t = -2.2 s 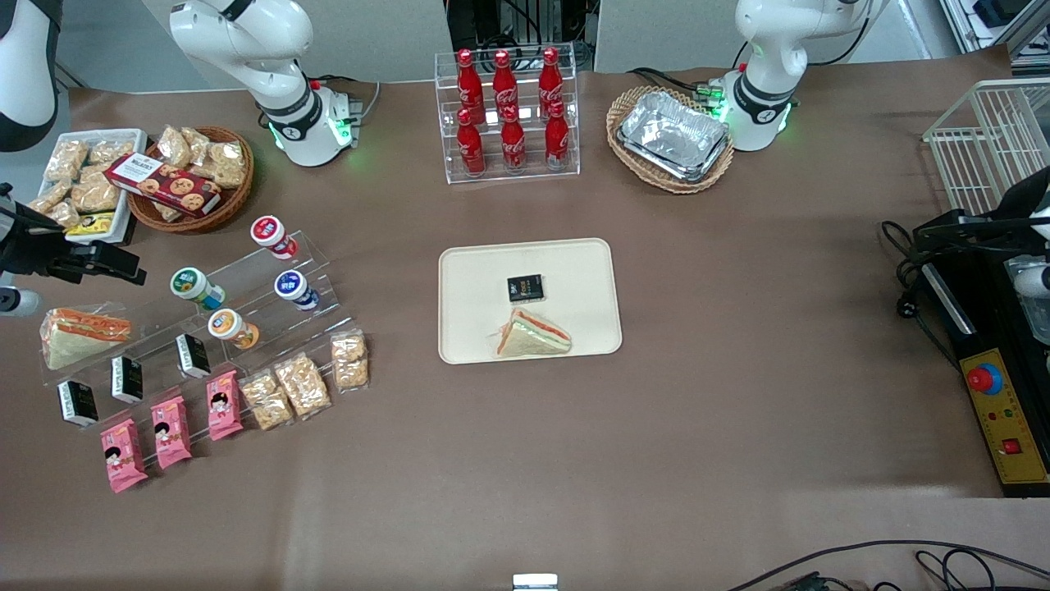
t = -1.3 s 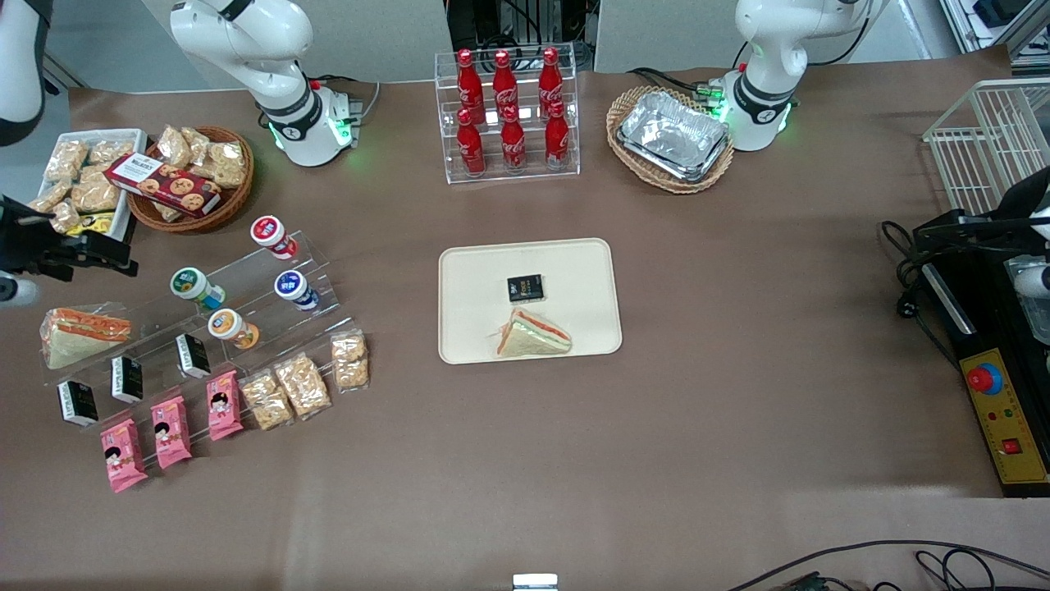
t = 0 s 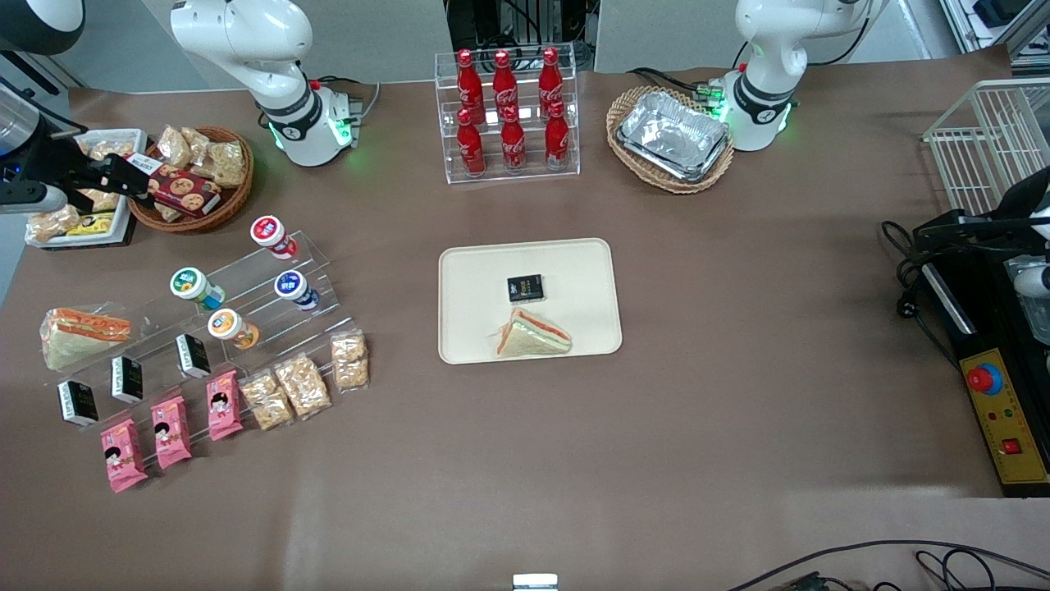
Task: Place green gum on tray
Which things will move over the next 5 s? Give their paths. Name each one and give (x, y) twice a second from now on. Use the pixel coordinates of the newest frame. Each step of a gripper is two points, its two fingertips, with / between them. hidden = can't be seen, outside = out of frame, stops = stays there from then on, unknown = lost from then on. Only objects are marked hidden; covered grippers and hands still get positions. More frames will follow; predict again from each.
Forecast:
green-lidded gum bottle: (197, 289) (197, 289) (197, 289) (197, 289) (197, 289) (198, 289) (201, 289) (176, 274) (180, 239) (288, 226) (391, 240)
gripper: (96, 209)/(152, 205) (123, 246)/(175, 243) (163, 271)/(210, 268) (172, 279)/(218, 277) (175, 281)/(221, 279) (178, 283)/(221, 281) (188, 285)/(216, 283) (171, 276)/(200, 274) (137, 226)/(172, 224) (283, 195)/(317, 199) (384, 224)/(414, 230)

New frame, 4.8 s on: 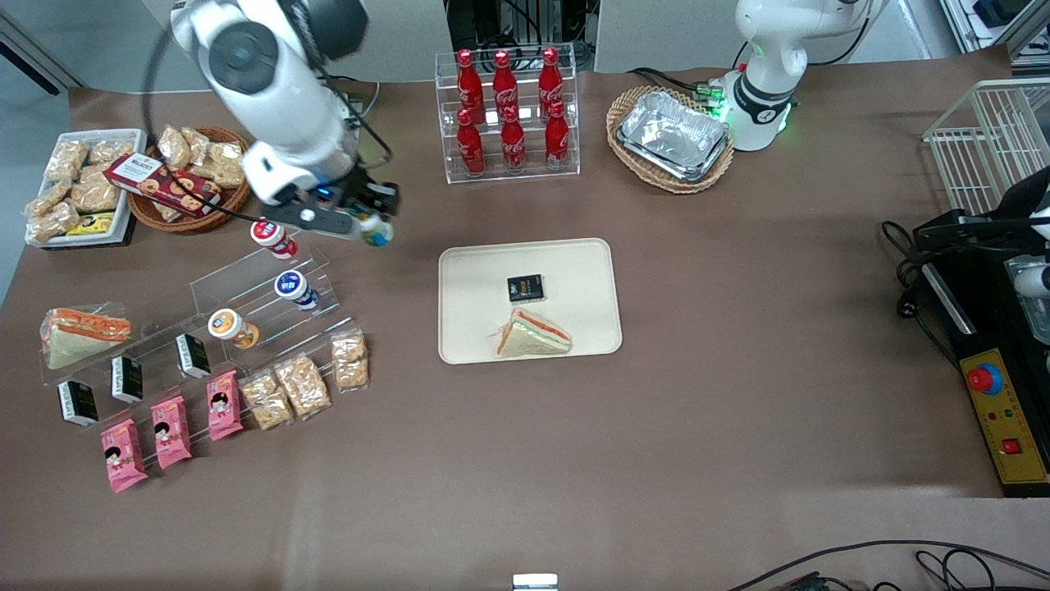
green-lidded gum bottle: (371, 227) (424, 262) (447, 286) (460, 288) stops
gripper: (355, 211)/(387, 217) (411, 247)/(438, 252) (436, 274)/(461, 280) (446, 280)/(470, 286) (454, 276)/(477, 282) (456, 275)/(480, 281) (451, 274)/(482, 283) (447, 273)/(485, 283) (439, 280)/(478, 292) (412, 260)/(456, 273) (297, 261)/(350, 271)

